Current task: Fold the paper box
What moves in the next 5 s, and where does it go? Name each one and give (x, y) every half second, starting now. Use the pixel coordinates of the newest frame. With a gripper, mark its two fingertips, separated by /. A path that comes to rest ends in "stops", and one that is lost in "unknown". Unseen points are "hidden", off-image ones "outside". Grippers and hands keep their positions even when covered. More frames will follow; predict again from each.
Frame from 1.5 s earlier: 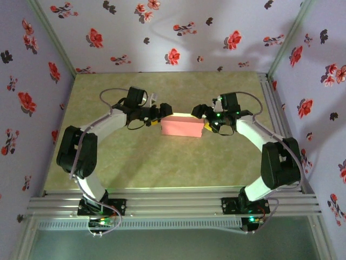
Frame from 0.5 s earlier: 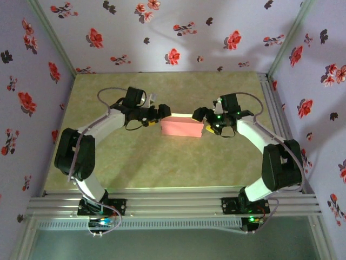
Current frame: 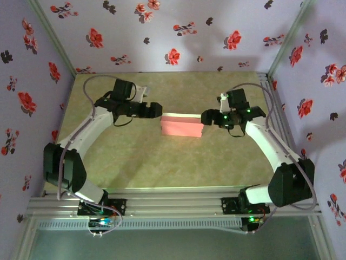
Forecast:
robot's left gripper: (149, 112)/(162, 112) (153, 112)/(159, 114) (155, 109)/(161, 112) (156, 112)/(161, 115) (158, 115)/(162, 117) (159, 115)/(161, 116) (161, 115)/(161, 115) (162, 114)/(162, 114) (162, 113)/(162, 113) (162, 116)/(162, 116) (163, 116)/(163, 116)
robot's right gripper: (203, 120)/(217, 123) (205, 119)/(217, 117) (204, 118)/(214, 115) (203, 117)/(211, 115) (203, 117)/(208, 116) stops

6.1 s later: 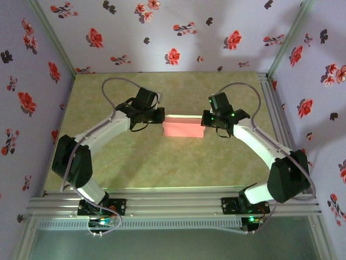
robot's right gripper: (207, 119)/(207, 119) (207, 119)/(207, 119) (207, 120)/(207, 120) (207, 120)/(207, 120) (207, 119)/(207, 120) (206, 121)/(208, 121) (205, 123)/(214, 124) (201, 117)/(210, 119) (204, 116)/(211, 118) (204, 119)/(209, 120) (204, 121)/(210, 123)

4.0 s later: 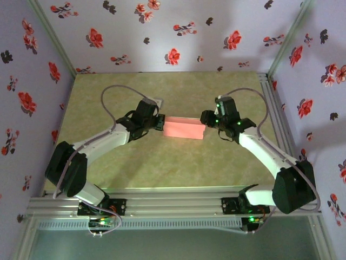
pink paper box: (184, 128) (184, 128) (184, 128) (184, 128) (184, 128) (184, 128) (184, 127) (185, 127) (184, 127) (183, 131) (181, 135)
robot's left gripper: (163, 119)/(163, 119) (163, 119)/(163, 119) (159, 122)/(163, 123) (162, 119)/(162, 119) (166, 118)/(166, 118) (164, 120)/(164, 120) (164, 120)/(164, 120) (165, 119)/(165, 119) (165, 119)/(165, 119) (164, 121)/(164, 121) (158, 145)/(158, 145)
robot's right gripper: (204, 116)/(211, 118) (204, 119)/(209, 120) (204, 121)/(210, 123) (204, 123)/(209, 124) (204, 123)/(209, 124) (204, 123)/(209, 124) (204, 124)/(210, 125) (207, 118)/(207, 118) (204, 122)/(204, 122) (204, 123)/(205, 123) (209, 139)/(209, 139)

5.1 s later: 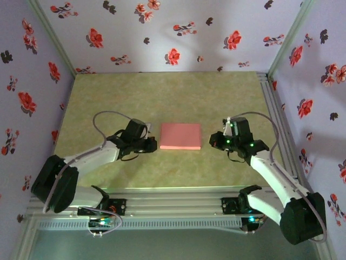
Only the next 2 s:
robot's left gripper: (157, 146)/(157, 146) (156, 118)/(163, 117) (120, 106)/(138, 105) (92, 125)/(112, 122) (93, 124)/(112, 121)
robot's right gripper: (210, 140)/(210, 140) (205, 122)/(213, 124) (213, 109)/(231, 113) (230, 115)/(249, 120) (236, 114)/(256, 120)

